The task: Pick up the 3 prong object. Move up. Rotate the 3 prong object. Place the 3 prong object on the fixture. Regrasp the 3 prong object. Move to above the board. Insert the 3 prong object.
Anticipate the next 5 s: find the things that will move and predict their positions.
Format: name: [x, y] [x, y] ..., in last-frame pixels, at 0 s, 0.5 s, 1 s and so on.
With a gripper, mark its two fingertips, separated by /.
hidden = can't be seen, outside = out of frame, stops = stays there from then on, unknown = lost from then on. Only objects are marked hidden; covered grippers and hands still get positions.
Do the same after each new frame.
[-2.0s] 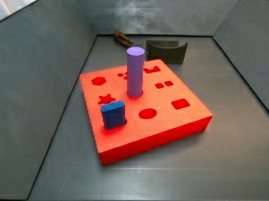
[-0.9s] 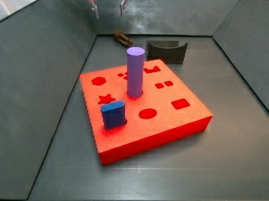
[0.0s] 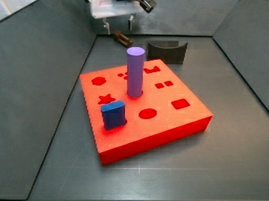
brown three-prong object: [123, 39] [123, 39] [124, 39] [124, 38] [125, 36] [124, 30] [124, 22] [122, 17] [120, 17] [118, 17] [116, 16]
gripper: [129, 30]/[111, 33] [132, 38]/[115, 42] [129, 39]/[119, 41] [127, 39]/[120, 41] [128, 38]/[120, 40] [128, 30]/[120, 32] [127, 25]/[119, 27] [126, 21]/[116, 23] [126, 21]/[116, 22] stops

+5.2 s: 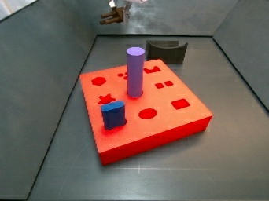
brown three-prong object: [115, 16] [113, 15] [113, 15] [114, 15] [116, 15] [118, 15] [119, 14] [120, 15] [120, 19] [120, 28] [121, 36]
gripper: [125, 23]/[117, 20] [124, 23]/[118, 20] [122, 24]/[120, 20] [120, 24]/[122, 20] [119, 24]/[123, 20] [117, 23]/[125, 20] [116, 23]/[126, 21] [116, 22]/[126, 21] [115, 26]/[126, 26] [116, 41]/[126, 41] [112, 51]/[131, 51]

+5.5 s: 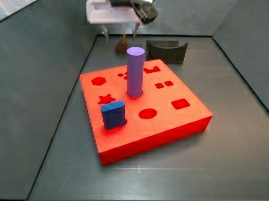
gripper: [111, 42]/[133, 42] [110, 27]/[133, 26] [109, 26]/[132, 23] [111, 28]/[130, 22] [114, 29]/[127, 21] [117, 30]/[124, 21] [122, 30]/[120, 21] [126, 29]/[116, 21] [129, 28]/[113, 22] [132, 27]/[110, 23] [133, 25]/[109, 25]

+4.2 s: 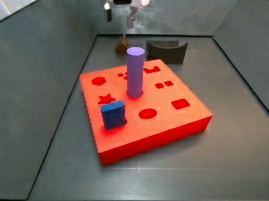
brown three-prong object: [122, 45] [122, 45] [122, 45] [122, 45] [122, 45] [122, 44] [121, 35] [121, 22] [120, 7] [121, 2] [128, 6]
gripper: [130, 28]/[111, 22] [132, 26]/[109, 24] [133, 25]/[109, 25] [132, 35]/[109, 34] [132, 47]/[110, 46] [127, 51]/[117, 51] [127, 41]/[117, 41] [127, 29]/[117, 29] [127, 12]/[116, 12] [126, 3]/[114, 3] [135, 14]/[123, 14]

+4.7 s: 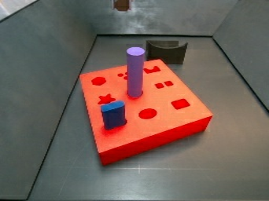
brown three-prong object: [122, 3] [133, 7] [143, 12] [154, 9] [164, 5] [170, 9] [169, 24] [168, 39] [169, 42] stops
gripper: [129, 9]/[117, 9] [140, 17]/[128, 17] [150, 20]/[138, 19] [165, 8]/[152, 8] [176, 6]/[163, 7] [178, 5]/[165, 6] [176, 23]/[163, 23] [174, 44]/[162, 44] [174, 46]/[163, 46] [184, 37]/[158, 36] [189, 15]/[160, 15]

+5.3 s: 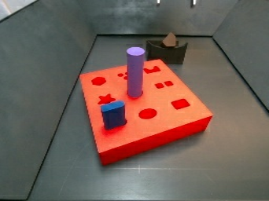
brown three-prong object: [169, 43] [169, 43] [169, 43] [169, 43] [169, 43] [169, 43] [169, 43] [169, 43] [169, 43] [169, 43] [175, 29]
gripper: [192, 7]/[162, 6] [194, 1]/outside [192, 2]/outside [191, 1]/outside outside outside outside [182, 15]/[155, 14] [179, 33]/[153, 33] [177, 45]/[153, 45] [178, 35]/[166, 36]

